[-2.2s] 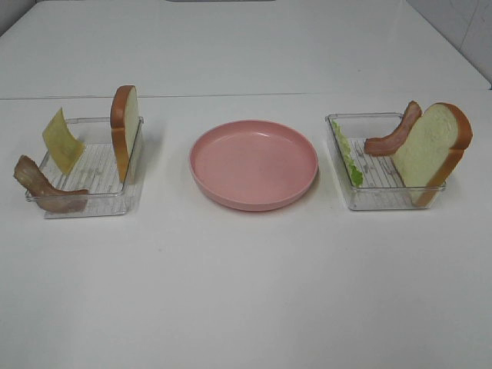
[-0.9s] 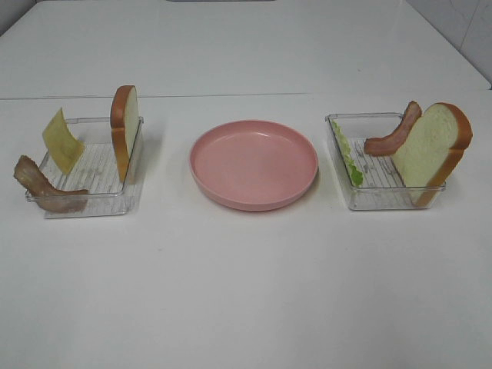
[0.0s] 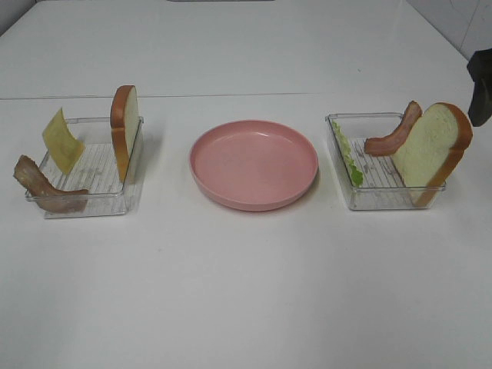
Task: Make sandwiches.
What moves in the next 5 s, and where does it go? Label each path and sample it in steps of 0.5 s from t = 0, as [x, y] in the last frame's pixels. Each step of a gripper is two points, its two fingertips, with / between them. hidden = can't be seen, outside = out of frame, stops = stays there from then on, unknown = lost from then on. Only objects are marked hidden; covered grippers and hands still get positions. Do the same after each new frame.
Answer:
slice of white bread: [431, 154] [431, 154] [431, 154] [431, 147] [429, 111] [355, 54] [257, 73] [231, 123] [239, 142] [250, 152] [259, 164]
right gripper: [475, 125]/[490, 115] [439, 125]/[488, 116] [417, 147]/[466, 140] [435, 143]/[456, 134] [433, 105]/[454, 97] [364, 41]/[385, 37] [262, 67]/[284, 63] [234, 119]/[255, 113] [236, 136]/[270, 128] [239, 145]/[288, 133] [263, 122]/[315, 100]

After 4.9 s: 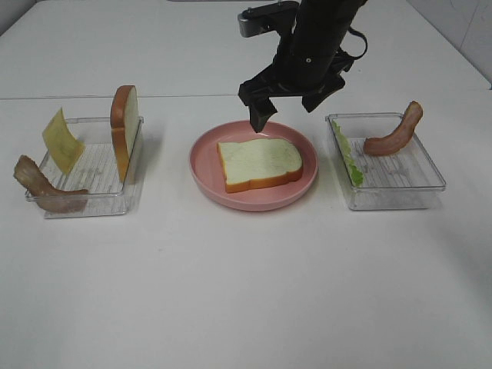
green lettuce leaf: [347, 155] [347, 155] [347, 155] [347, 155] [346, 149] [341, 120] [337, 90] [301, 69] [245, 113] [232, 140] [252, 149]
right gripper: [258, 131]/[308, 111] [285, 84]/[340, 57] [324, 90]/[383, 67] [328, 130]/[385, 115] [322, 153]/[371, 140] [332, 120]/[359, 111] [341, 88]/[347, 82] [306, 67]/[312, 62] [251, 112]/[258, 106] [239, 137]/[248, 130] [257, 142]/[271, 134]

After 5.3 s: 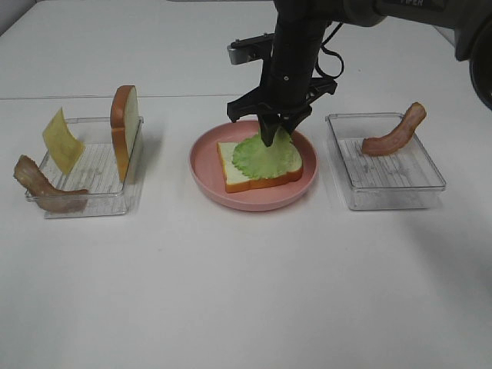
reddish bacon strip: [397, 135] [397, 135] [397, 135] [397, 135] [397, 135] [397, 135] [397, 135] [397, 135] [396, 135] [406, 110] [376, 96]
right gripper: [268, 145]/[285, 136] [283, 109]/[324, 90] [313, 76]/[374, 52] [401, 54]/[470, 45] [407, 72]/[473, 72] [393, 101]/[453, 107] [382, 117]/[439, 124] [396, 121]/[423, 121] [404, 122]/[414, 121] [415, 93]/[420, 92] [384, 76]/[389, 74]

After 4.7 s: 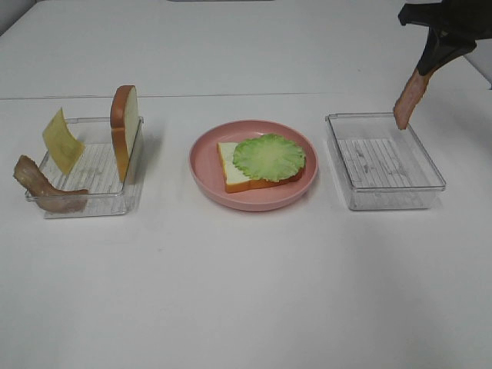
reddish bacon strip: [413, 94] [352, 98] [292, 102] [241, 122] [227, 149] [241, 153] [248, 157] [252, 158] stops
right gripper: [421, 74]/[426, 73] [359, 77]/[364, 75] [297, 80]/[302, 77] [245, 101]/[250, 97] [234, 130]/[238, 126] [255, 136]/[260, 132] [262, 141]/[276, 132] [259, 138]/[294, 116] [262, 125]/[316, 91] [287, 84]/[351, 46] [321, 113]/[389, 72]

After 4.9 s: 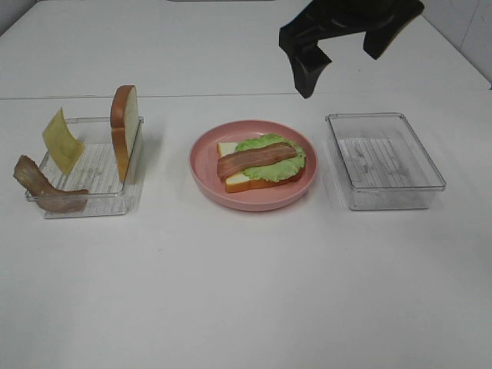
right gripper: [306, 97]/[374, 58] [380, 176]/[452, 126] [473, 251]/[485, 204] outside outside outside outside outside outside outside outside

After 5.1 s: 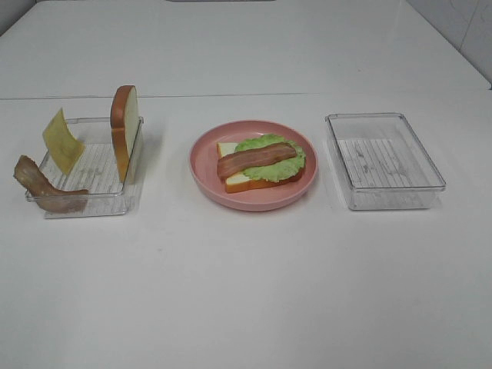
left gripper: outside outside outside outside outside outside [60, 171]/[0, 177] [53, 181]/[0, 186] [35, 180]/[5, 183] [21, 178]/[15, 180] [23, 176]/[18, 178]

